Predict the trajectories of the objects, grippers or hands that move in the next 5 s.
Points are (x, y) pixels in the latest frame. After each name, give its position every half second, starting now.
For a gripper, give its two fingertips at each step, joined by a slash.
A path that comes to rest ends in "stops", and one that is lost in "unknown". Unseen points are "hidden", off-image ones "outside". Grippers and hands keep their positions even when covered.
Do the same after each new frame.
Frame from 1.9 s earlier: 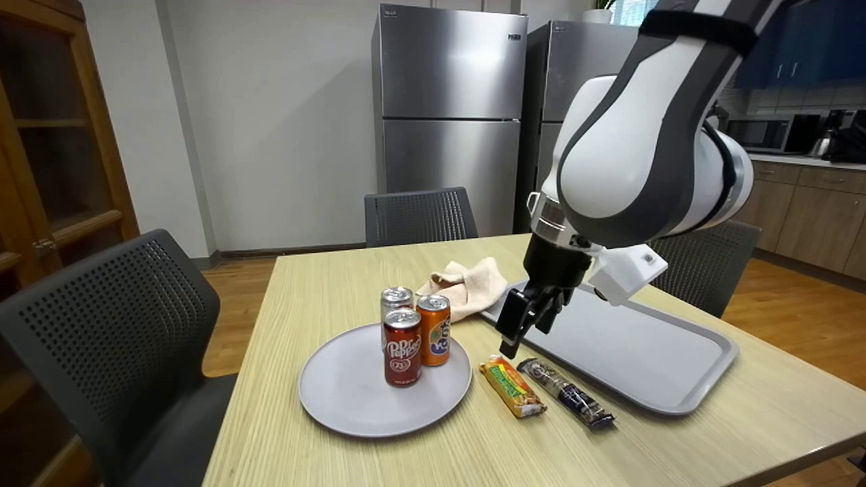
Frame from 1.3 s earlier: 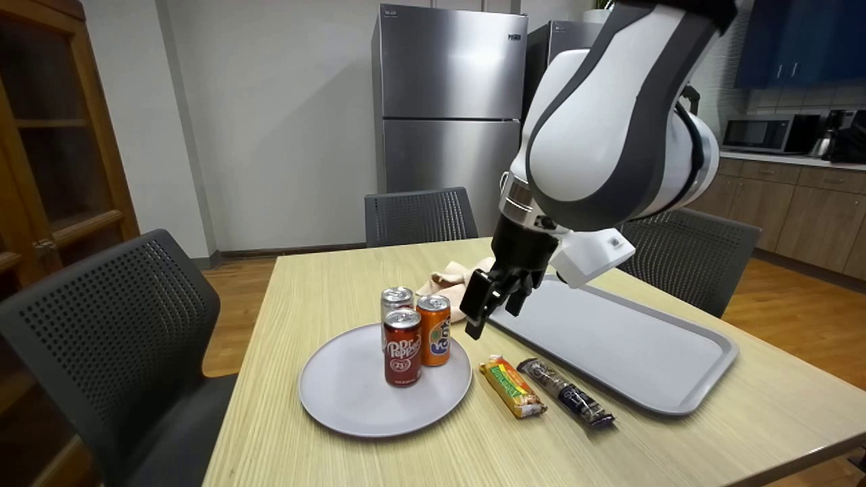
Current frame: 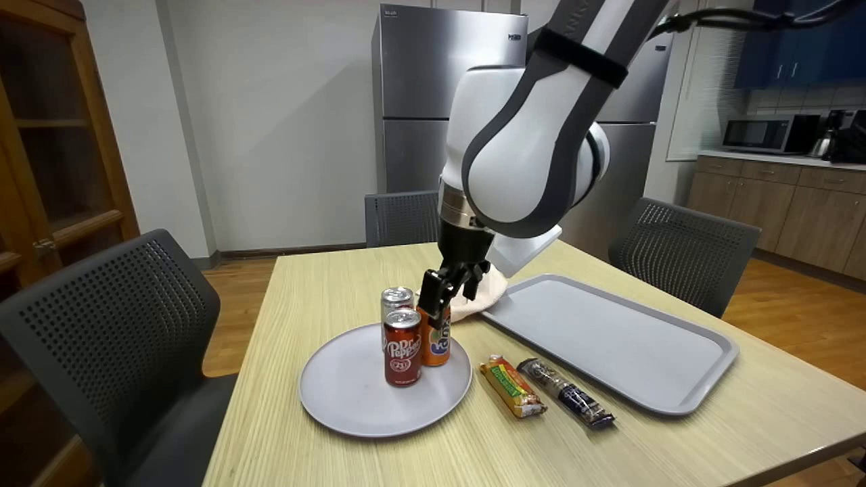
orange Fanta can: (433, 330) (433, 330) (433, 330) (433, 328) (432, 323) (435, 319) (450, 308) (478, 295) (506, 287) (535, 286) (564, 285)
gripper: (465, 298)/(437, 327) (457, 303)/(432, 334) (450, 301)/(427, 333) (443, 302)/(423, 330) (438, 303)/(422, 325) (440, 301)/(425, 322) (455, 288)/(439, 308) (485, 276)/(468, 295) (514, 268)/(497, 285) (546, 270)/(528, 286) (575, 270)/(556, 283)

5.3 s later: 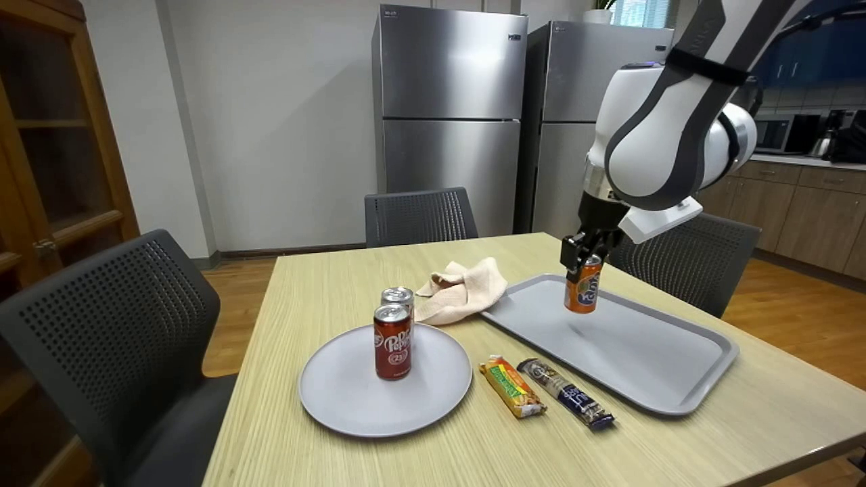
orange Fanta can: (583, 284) (605, 286) (623, 294) (631, 299) stops
gripper: (593, 268)/(573, 281) (616, 271)/(594, 283) (638, 278)/(615, 290) (644, 285)/(621, 297) (645, 266)/(611, 281) (627, 244)/(593, 259) (590, 238)/(556, 253) (549, 240)/(515, 256) (511, 245)/(476, 262) (473, 241)/(436, 260) (448, 239)/(409, 259)

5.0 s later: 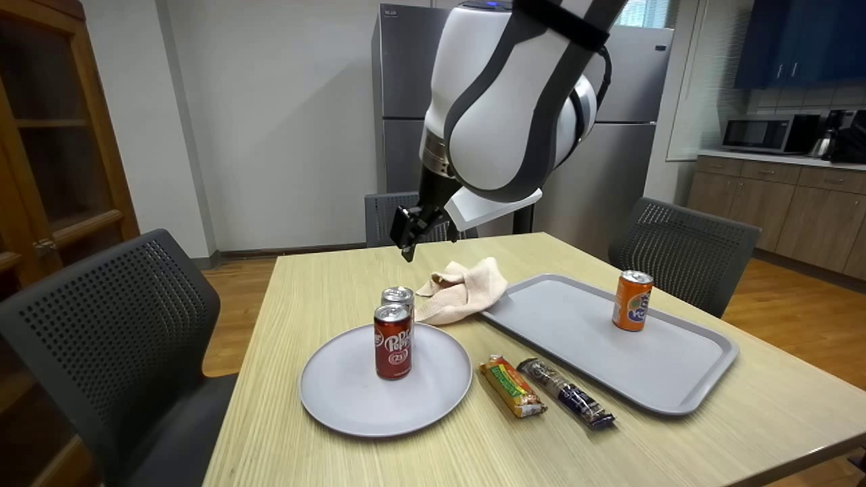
gripper: (448, 239)/(409, 259) (427, 245)/(387, 266) (412, 256)/(369, 276) (412, 266)/(370, 286) (414, 279)/(372, 299) (413, 289)/(372, 308) (414, 292)/(373, 311) (415, 296)/(373, 315) (419, 300)/(376, 317) (420, 301)/(376, 317) (414, 308)/(383, 320)

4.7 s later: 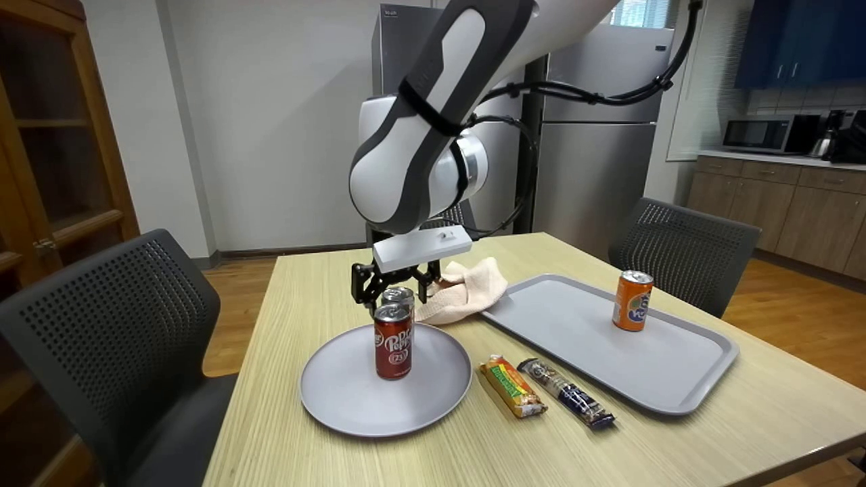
silver Diet Coke can: (398, 321) (400, 319) (399, 310) (404, 289) (428, 271) (462, 262) (496, 259) (523, 260) (541, 261) (549, 264) (550, 268)
gripper: (420, 301)/(376, 318) (413, 308)/(384, 320) (412, 303)/(382, 314) (414, 278)/(385, 287) (439, 262)/(410, 268) (476, 254)/(447, 258) (511, 252)/(482, 255) (537, 254)/(508, 256) (558, 255)/(529, 256) (569, 259)/(540, 260) (565, 262)/(538, 264)

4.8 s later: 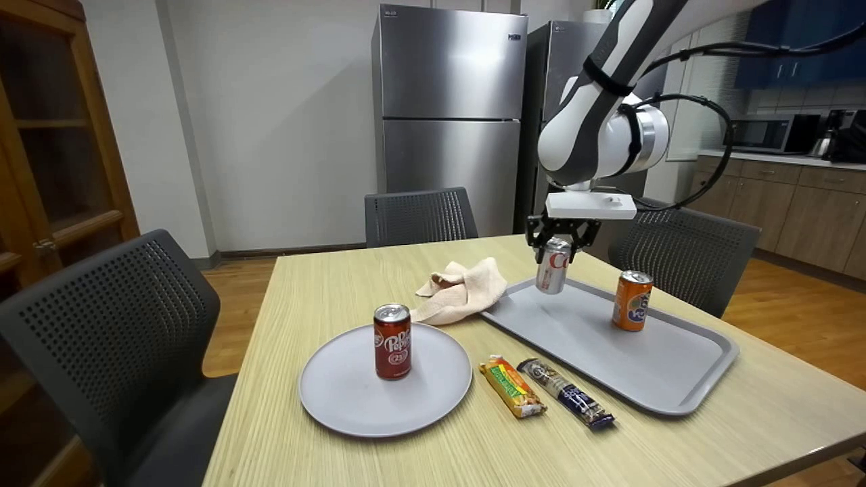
silver Diet Coke can: (553, 266) (545, 270) (539, 273) stops
gripper: (567, 261)/(540, 262) (559, 264)/(533, 265) (552, 267)/(527, 268) (552, 269)/(523, 271) (552, 249)/(514, 251) (536, 228)/(498, 230) (510, 227)/(470, 230) (482, 228)/(440, 232) (456, 233)/(411, 240) (432, 246)/(386, 259) (419, 264)/(373, 283)

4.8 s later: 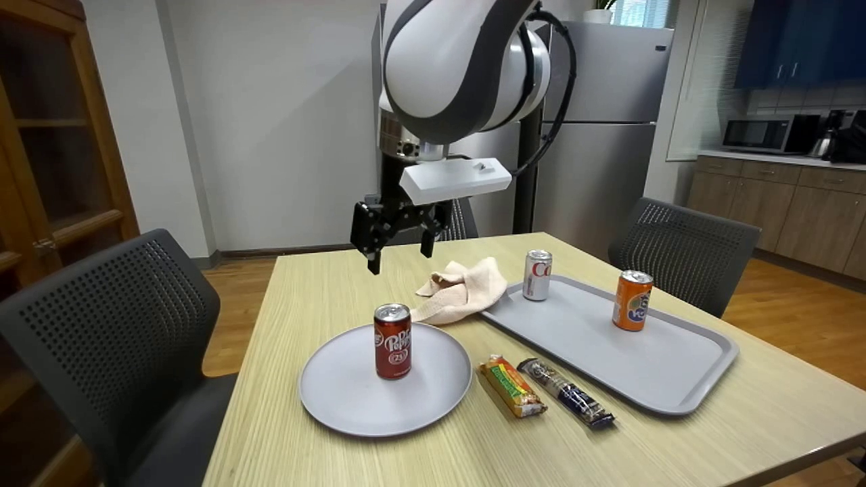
red Dr Pepper can: (392, 341) (392, 341) (392, 341) (392, 341) (392, 341) (392, 341) (390, 342) (391, 337) (411, 321) (445, 303) (480, 284)
gripper: (422, 255)/(376, 272) (419, 280)/(373, 302) (422, 300)/(376, 324) (417, 307)/(372, 331) (412, 314)/(367, 338) (408, 316)/(364, 340) (401, 322)/(367, 340) (400, 322)/(371, 338) (409, 296)/(380, 310) (444, 274)/(416, 285) (488, 267)/(461, 276)

